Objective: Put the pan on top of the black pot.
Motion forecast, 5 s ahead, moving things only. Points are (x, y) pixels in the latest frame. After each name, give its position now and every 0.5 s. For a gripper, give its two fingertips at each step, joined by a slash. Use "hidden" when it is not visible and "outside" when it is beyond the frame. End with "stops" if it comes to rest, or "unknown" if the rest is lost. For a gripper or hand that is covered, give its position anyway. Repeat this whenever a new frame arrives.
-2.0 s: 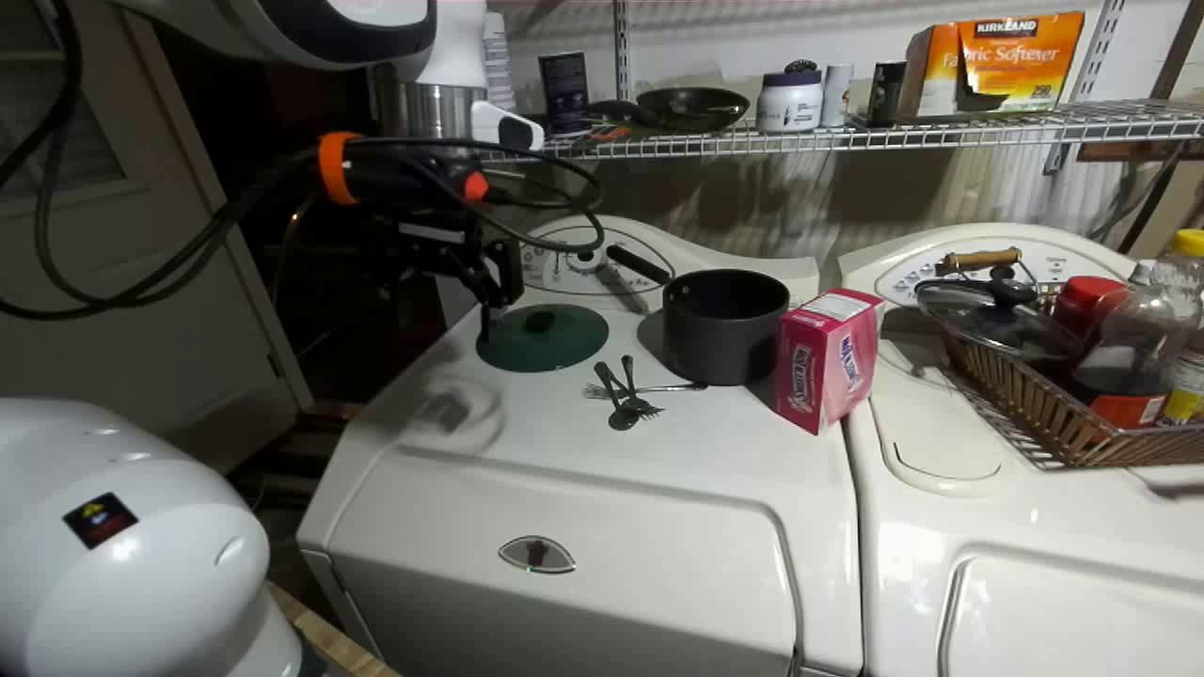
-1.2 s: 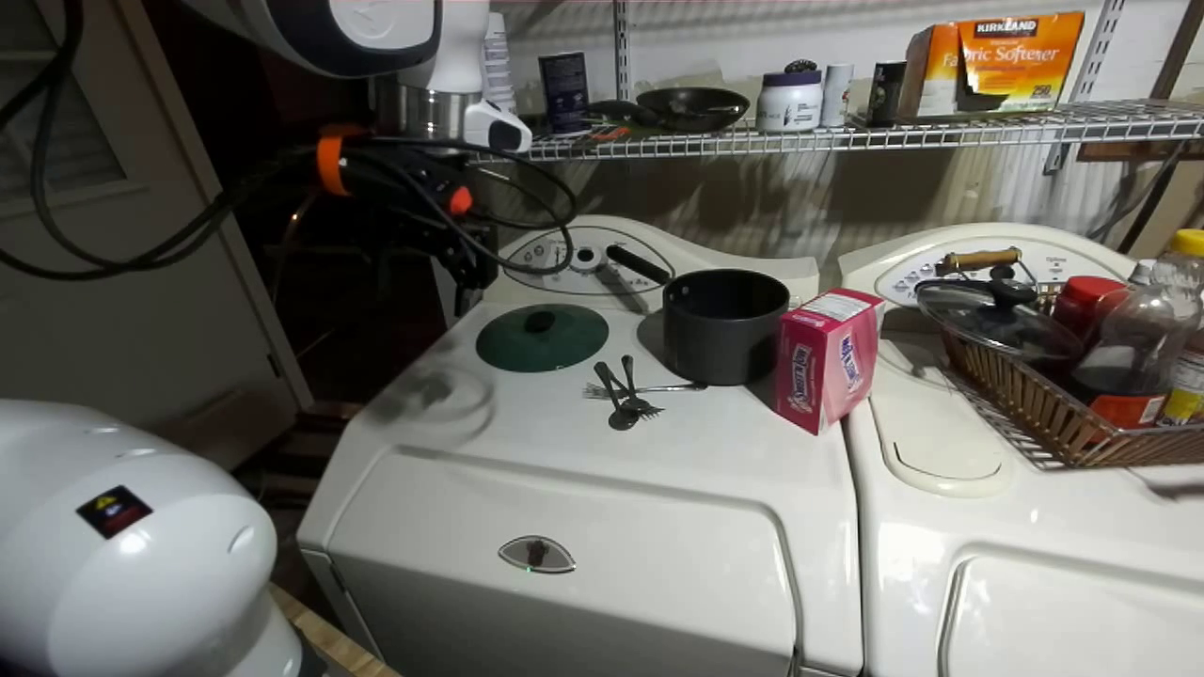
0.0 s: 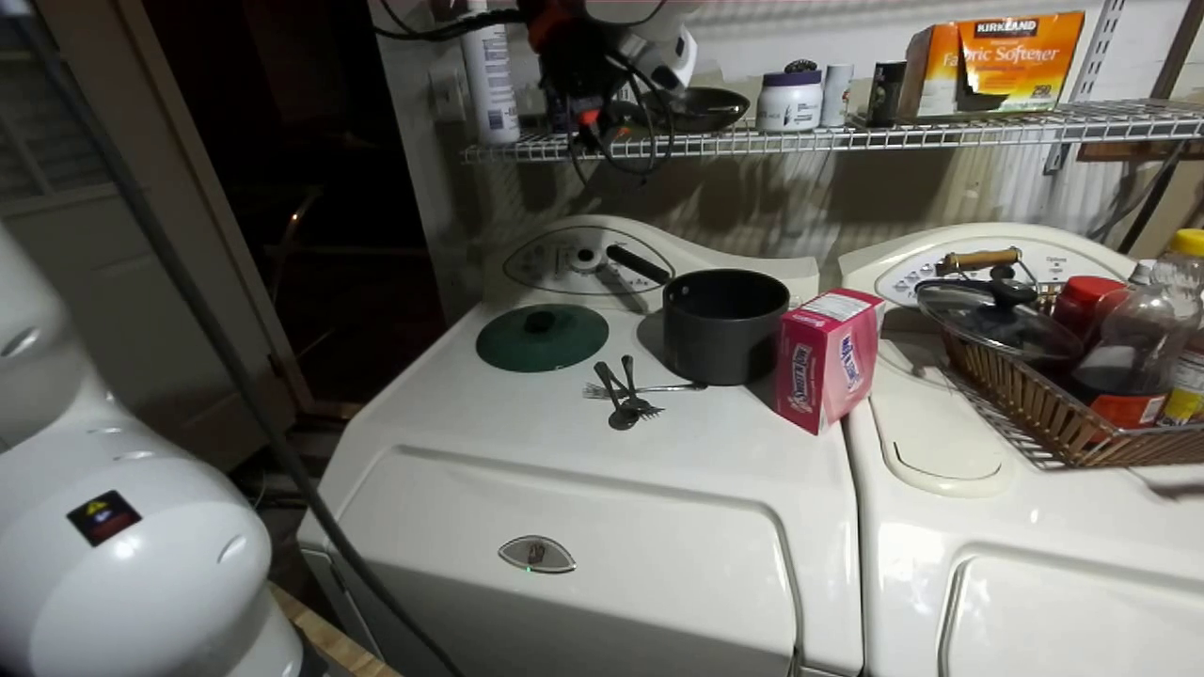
gripper: (571, 152)/(545, 95) (608, 152)/(590, 95) (614, 150)/(599, 92) (612, 141)/(607, 84) (631, 121)/(630, 69) (645, 125)/(645, 103) (649, 127)/(650, 117) (648, 142)/(651, 105) (637, 145)/(644, 91) (630, 142)/(635, 87) (662, 86)/(647, 30)

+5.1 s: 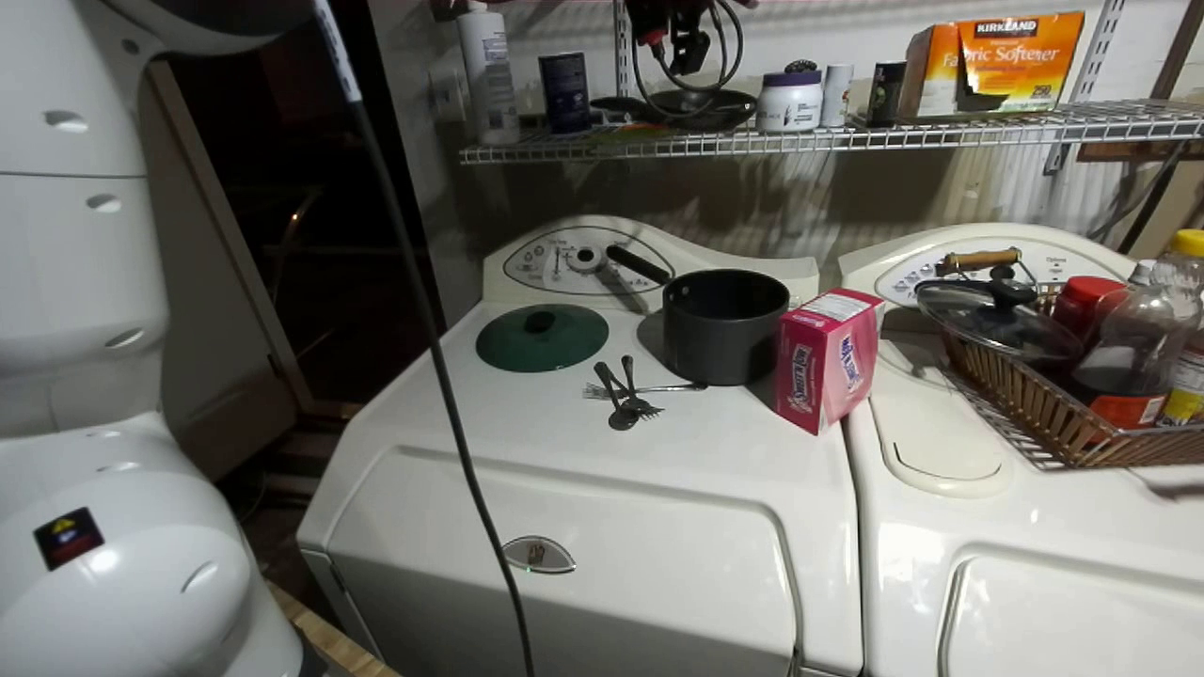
black frying pan: (685, 109) (685, 109) (685, 109) (685, 109) (685, 109) (685, 107) (683, 104) (681, 100) (675, 80) (674, 57) (674, 54)
gripper: (674, 74)/(657, 20) (694, 97)/(686, 48) (697, 98)/(691, 49) (705, 123)/(703, 76) (709, 131)/(711, 101) (711, 127)/(711, 121) (708, 131)/(708, 129) (696, 128)/(696, 125) (686, 106)/(686, 103) (692, 78)/(691, 75) (697, 75)/(697, 72)

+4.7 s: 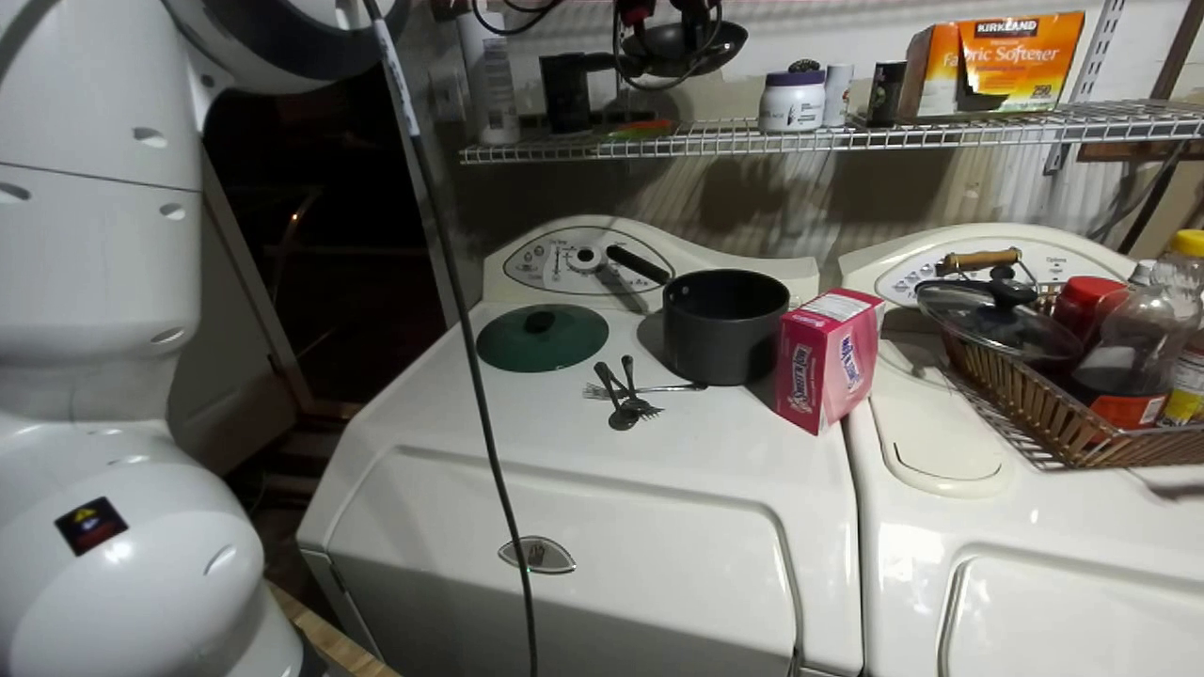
black frying pan: (674, 51) (674, 56) (689, 87) (709, 122) (740, 168) (744, 204) (747, 239) (742, 268) (723, 286) (713, 292) (713, 292)
gripper: (694, 73)/(694, 70) (699, 77)/(699, 74) (711, 98)/(710, 95) (735, 147)/(735, 143) (749, 201)/(750, 197) (747, 222)/(748, 219) (750, 253)/(751, 250) (749, 301)/(750, 298) (725, 316)/(726, 313) (719, 321)/(720, 313) (706, 321)/(707, 290)

